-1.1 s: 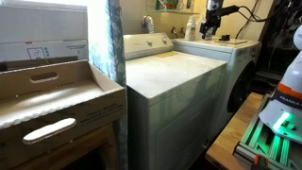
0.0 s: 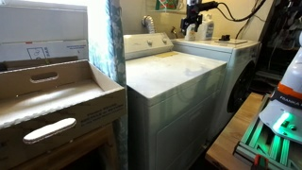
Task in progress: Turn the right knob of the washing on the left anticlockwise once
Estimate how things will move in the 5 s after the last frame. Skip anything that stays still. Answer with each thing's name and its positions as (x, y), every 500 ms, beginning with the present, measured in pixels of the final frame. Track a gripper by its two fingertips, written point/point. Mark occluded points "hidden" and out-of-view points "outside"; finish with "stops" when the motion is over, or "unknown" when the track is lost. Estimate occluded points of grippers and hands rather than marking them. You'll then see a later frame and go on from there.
gripper: (196, 32)/(186, 35) (182, 31)/(171, 33) (182, 30)/(171, 33) (183, 31)/(172, 34) (188, 37)/(177, 39) (189, 38)/(179, 41) (188, 37)/(178, 40) (182, 38)/(173, 38) (174, 37)/(165, 36) (172, 39)/(163, 38) (170, 39)/(161, 39)

